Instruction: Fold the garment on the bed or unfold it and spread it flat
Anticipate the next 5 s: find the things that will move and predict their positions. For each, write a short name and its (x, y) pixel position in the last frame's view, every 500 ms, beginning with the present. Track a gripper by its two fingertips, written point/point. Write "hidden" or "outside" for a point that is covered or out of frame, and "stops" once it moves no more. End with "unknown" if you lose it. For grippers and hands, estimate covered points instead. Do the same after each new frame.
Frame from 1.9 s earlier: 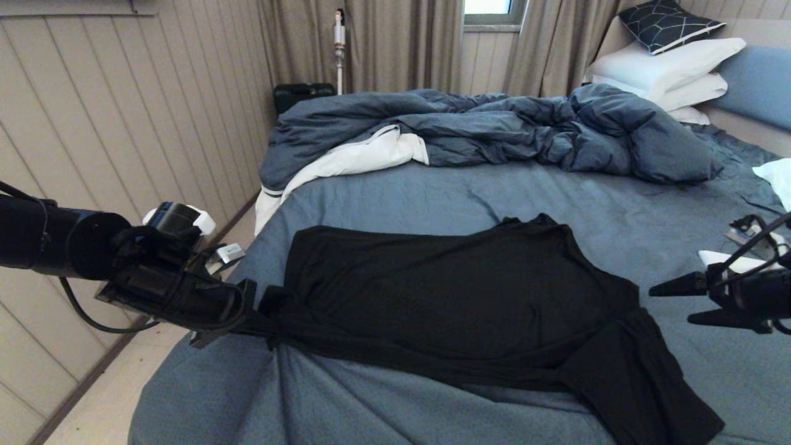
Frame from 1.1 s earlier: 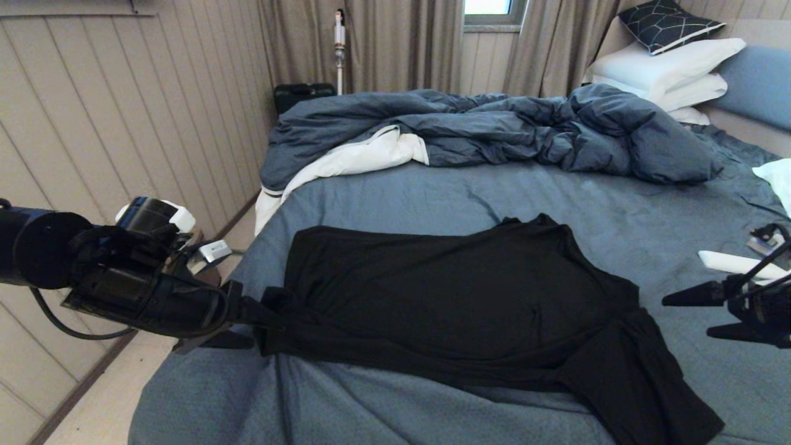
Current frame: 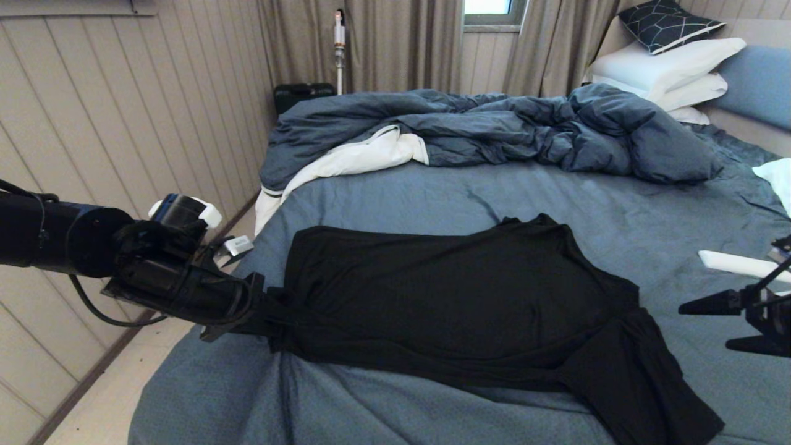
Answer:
robot's left gripper: (275, 341)/(292, 332) (286, 330)/(287, 329) (288, 297)/(289, 297) (300, 283)/(301, 282) (297, 270)/(298, 270) (301, 279)/(302, 278) (289, 283)/(310, 267) (269, 306)/(304, 278) (260, 343)/(302, 312) (237, 413)/(288, 384) outside
robot's right gripper: (676, 316)/(726, 351) (670, 323)/(719, 358) (669, 326)/(718, 361) (668, 320)/(716, 355) (662, 318)/(709, 353) (657, 321)/(702, 355) (655, 324)/(700, 359) (654, 316)/(694, 352) (654, 318)/(692, 354) (650, 320)/(687, 355) (646, 325)/(682, 360)

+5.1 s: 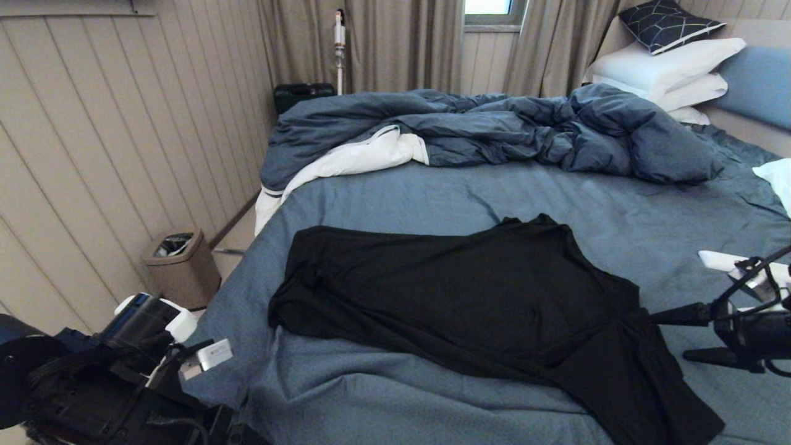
black T-shirt: (493, 314) (493, 314) (493, 314) (493, 314) (493, 314) (493, 314) (493, 314) (494, 314) (489, 310) (482, 304) (479, 300)
robot's left gripper: outside (200, 441)/(261, 420) (183, 373)/(242, 349) (239, 319)/(265, 307) (278, 307)/(279, 307) (282, 309)/(283, 309) (284, 311)/(285, 311) (290, 315)/(290, 315) stops
robot's right gripper: (646, 325)/(682, 361) (645, 324)/(681, 359) (646, 319)/(682, 354) (628, 327)/(664, 358) (633, 366)/(672, 392) (661, 386)/(705, 408) (658, 410)/(693, 427) (692, 413)/(693, 414) (685, 341)/(686, 342) (645, 277)/(647, 278) (629, 253)/(630, 254)

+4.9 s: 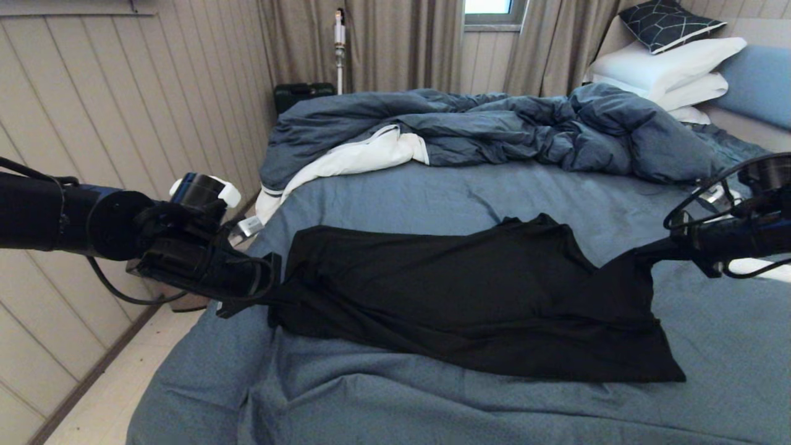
black T-shirt: (481, 302) (475, 296) (471, 293) (469, 292) stops
robot's left gripper: (292, 313)/(293, 312) (292, 313)/(293, 312) (290, 311)/(291, 311) (289, 296)/(290, 295) (288, 296)/(289, 295) (288, 296)/(289, 295) (287, 296)/(288, 295) (283, 301)/(284, 301) (312, 305)/(313, 305) (330, 312)/(331, 312) (316, 303)/(317, 303)
robot's right gripper: (633, 258)/(634, 259) (606, 244)/(607, 245) (584, 234)/(585, 235) (579, 211)/(580, 212) (577, 213)/(578, 214) (579, 214)/(580, 215) (557, 212)/(575, 222) (543, 209)/(577, 229) (534, 214)/(574, 237) (523, 216)/(565, 239) (520, 216)/(563, 240)

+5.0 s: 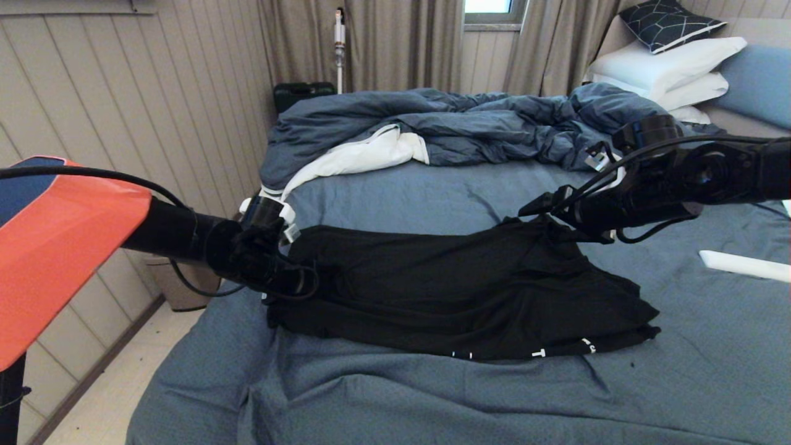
robot's left gripper: (316, 303)/(317, 303) (308, 280)/(309, 280) (296, 269)/(297, 268) (303, 271)/(306, 269) (294, 269)/(322, 261) (295, 273)/(333, 275) (298, 266)/(336, 270) (317, 262)/(318, 263) (303, 258)/(304, 258) (279, 258)/(280, 258) (274, 260)/(284, 259)

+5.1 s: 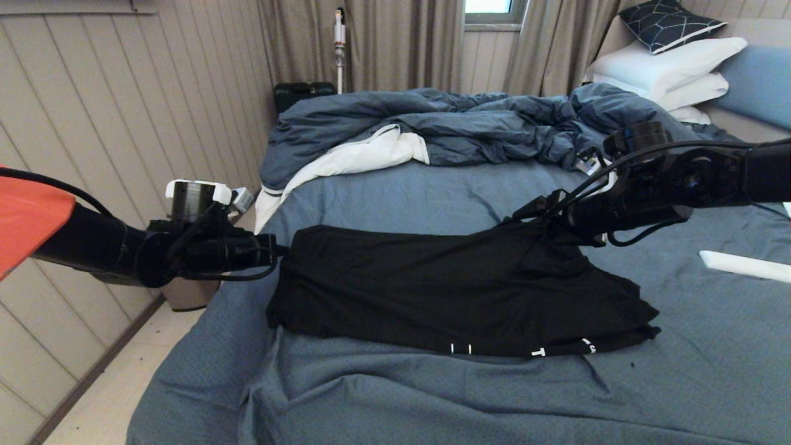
robot's left gripper: (272, 260)/(286, 258) (256, 262)/(290, 255) (238, 300)/(276, 286) (272, 303)/(273, 302) (268, 317)/(291, 310) (267, 322)/(306, 311) (272, 332)/(318, 319) (275, 331)/(323, 317) (277, 330)/(325, 315) (277, 330)/(325, 315) (284, 330)/(323, 318)
robot's right gripper: (515, 220)/(556, 243) (520, 217)/(561, 241) (585, 258)/(631, 279) (644, 283)/(646, 284) (653, 304)/(676, 311) (637, 312)/(680, 324) (629, 315)/(678, 330) (615, 318)/(666, 334) (589, 309)/(639, 328) (600, 314)/(626, 323) (612, 317)/(615, 318)

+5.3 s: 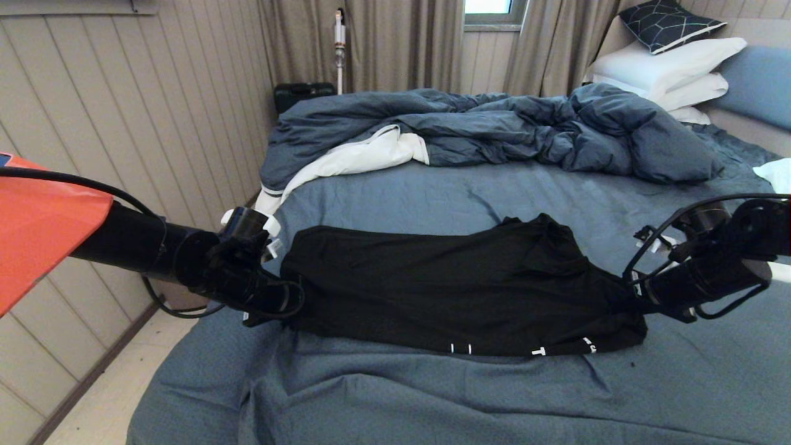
black T-shirt: (463, 290) (463, 285) (462, 276) (461, 271) (460, 282) (460, 307) (467, 326) (473, 341) (472, 352) stops
robot's left gripper: (296, 326)/(312, 321) (299, 313)/(301, 312) (288, 296)/(290, 295) (285, 292)/(287, 291) (274, 312)/(276, 312) (261, 365)/(263, 364) (243, 385)/(246, 384) (235, 408)/(243, 408) (221, 398)/(265, 398) (219, 381)/(276, 378) (216, 291)/(268, 279)
robot's right gripper: (612, 317)/(615, 318) (615, 312)/(618, 313) (624, 294)/(627, 296) (626, 287)/(629, 289) (629, 294)/(633, 295) (643, 327)/(646, 328) (683, 354)/(687, 355) (695, 374)/(699, 375) (700, 386)/(704, 387) (685, 394)/(720, 401) (682, 297)/(730, 316)

